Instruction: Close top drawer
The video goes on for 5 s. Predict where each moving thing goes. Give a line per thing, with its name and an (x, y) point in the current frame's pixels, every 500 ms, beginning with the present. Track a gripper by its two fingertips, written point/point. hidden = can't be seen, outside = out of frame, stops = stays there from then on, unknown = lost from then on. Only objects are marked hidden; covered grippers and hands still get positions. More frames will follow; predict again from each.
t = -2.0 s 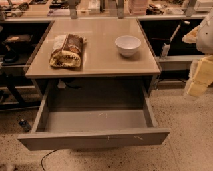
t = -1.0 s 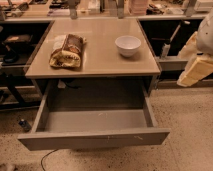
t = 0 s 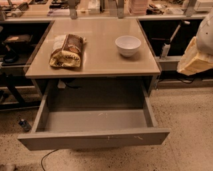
robot gripper with yellow fingers: (178, 68)/(180, 72) (181, 87)/(184, 92) (185, 123)/(187, 130) (183, 126)/(185, 133) (176, 134)/(178, 142) (161, 145)/(164, 152) (155, 148)/(157, 154) (151, 143)/(153, 149) (146, 142)/(148, 148) (143, 139)/(144, 146) (140, 135)/(141, 141)

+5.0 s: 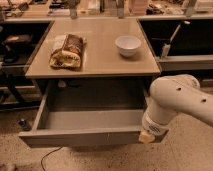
gray top drawer: (95, 113) (95, 113) (95, 113) (95, 109) (95, 107) (95, 107) (95, 107) (95, 107) (95, 107) (95, 104) (95, 101)
robot gripper with yellow fingers: (140, 135)/(141, 141) (137, 133)/(139, 139) (137, 135)/(139, 140) (137, 125)/(139, 130) (135, 113)/(137, 119) (139, 119)/(141, 125) (140, 130)/(142, 136) (136, 130)/(137, 135) (131, 130)/(133, 135) (131, 126)/(133, 132) (128, 118)/(130, 123)

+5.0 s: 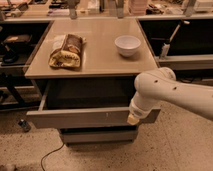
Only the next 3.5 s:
gray top drawer: (95, 101) (95, 98) (95, 95) (95, 93) (95, 91) (95, 89) stops
robot gripper with yellow fingers: (128, 118)/(130, 123) (126, 110)/(128, 116) (124, 103)/(126, 108) (125, 100)/(127, 105) (126, 97)/(128, 102) (127, 95)/(129, 100) (127, 93)/(129, 98) (132, 98)/(134, 103)

